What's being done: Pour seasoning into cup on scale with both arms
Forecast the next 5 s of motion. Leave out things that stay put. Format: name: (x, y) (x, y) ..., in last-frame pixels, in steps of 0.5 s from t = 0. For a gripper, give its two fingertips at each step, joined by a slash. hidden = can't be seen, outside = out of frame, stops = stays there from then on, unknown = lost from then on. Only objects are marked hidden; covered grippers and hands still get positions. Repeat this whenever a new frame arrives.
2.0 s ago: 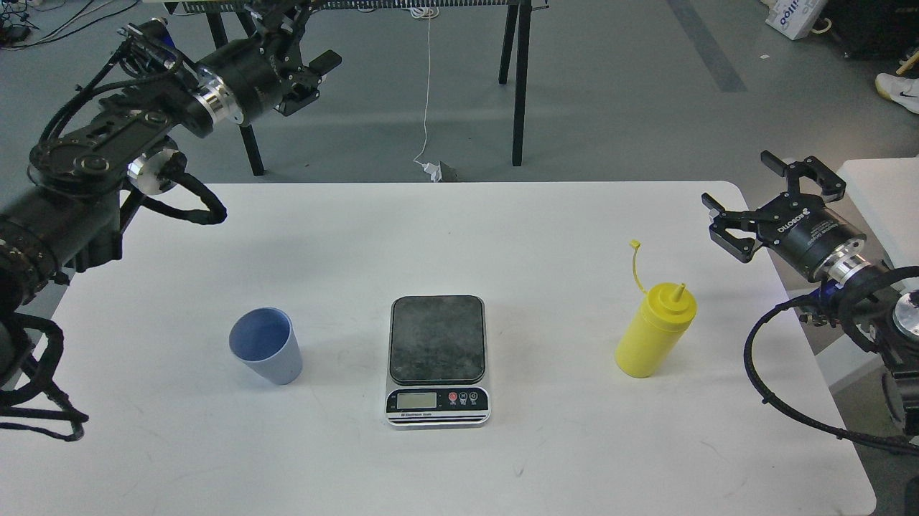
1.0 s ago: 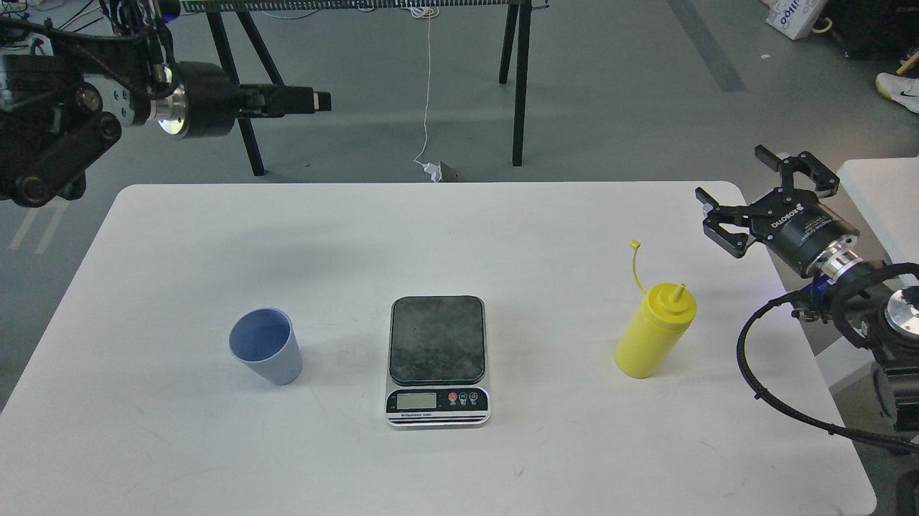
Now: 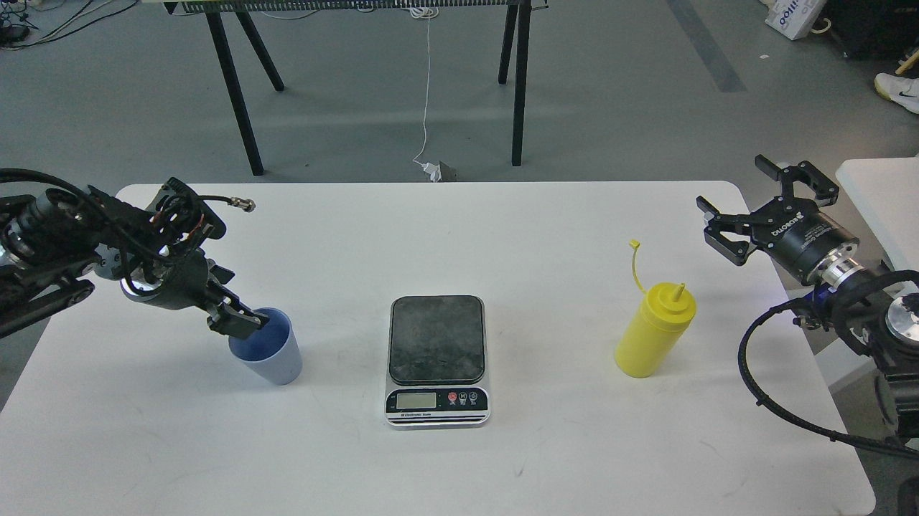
blue plastic cup: (267, 347) (267, 347) (267, 347) (293, 335) (416, 256) (434, 308) (427, 326) (435, 321) stops
robot's left gripper: (266, 322)/(234, 281) (266, 342)/(238, 307) (259, 331)/(258, 331) (270, 324)/(270, 324) (417, 237)/(417, 237) (428, 286)/(428, 286) (424, 312)/(414, 297) (440, 307)/(410, 271) (391, 152)/(352, 155) (391, 141)/(353, 151) (388, 145)/(350, 155)
robot's right gripper: (759, 160)/(704, 196) (760, 163)/(705, 199) (762, 167)/(707, 203) (764, 172)/(710, 208) (763, 175)/(709, 210) (764, 179)/(710, 214) (766, 185)/(712, 219) (760, 185)/(706, 221) (864, 204)/(798, 238) (743, 321)/(696, 355) (695, 322)/(650, 355)

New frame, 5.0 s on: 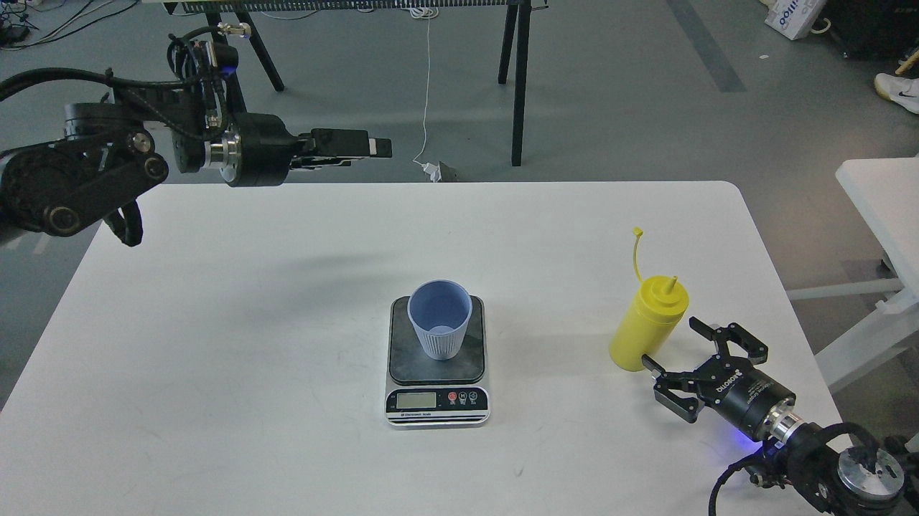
yellow squeeze bottle: (648, 324) (648, 324) (649, 308) (645, 189) (530, 92) (507, 133) (485, 174) (470, 186) (471, 67) (694, 161) (696, 294)
robot's left gripper: (387, 145)/(350, 155) (385, 149)/(348, 159) (381, 157)/(344, 166) (379, 144)/(344, 159) (231, 90)/(243, 143) (168, 112)/(194, 166) (171, 119)/(196, 172) (173, 122)/(198, 174) (148, 112)/(175, 166) (112, 98)/(141, 154) (118, 101)/(146, 156)
robot's right gripper: (694, 322)/(650, 355) (662, 330)/(621, 364) (627, 329)/(616, 337) (646, 169)/(646, 170) (528, 51)/(528, 52) (488, 80)/(489, 80) (472, 134)/(473, 135) (466, 139)/(467, 139) (489, 34)/(489, 36) (671, 184)/(668, 186) (679, 307)/(671, 314)

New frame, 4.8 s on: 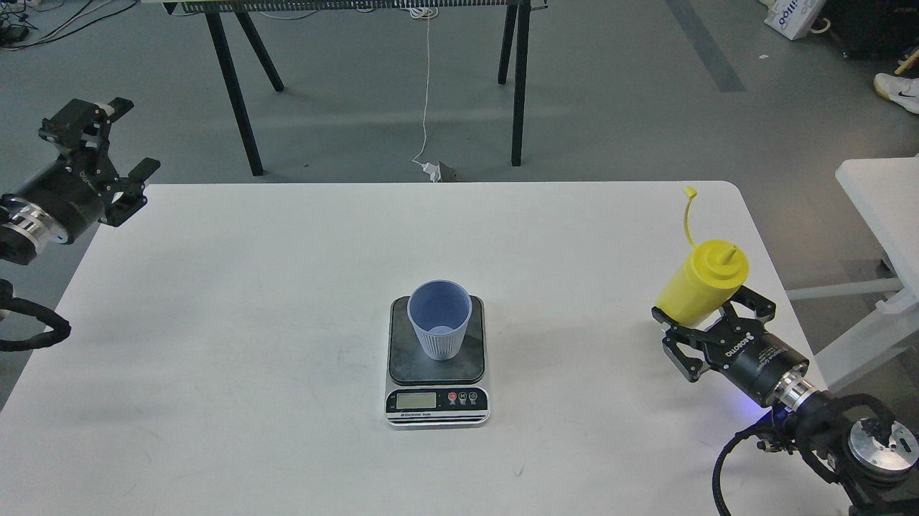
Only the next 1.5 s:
yellow squeeze bottle: (701, 285) (685, 315) (672, 327) (668, 331)
robot's right gripper: (676, 291)/(670, 296) (671, 321)/(655, 334) (678, 319)/(635, 354) (723, 347)/(680, 388)

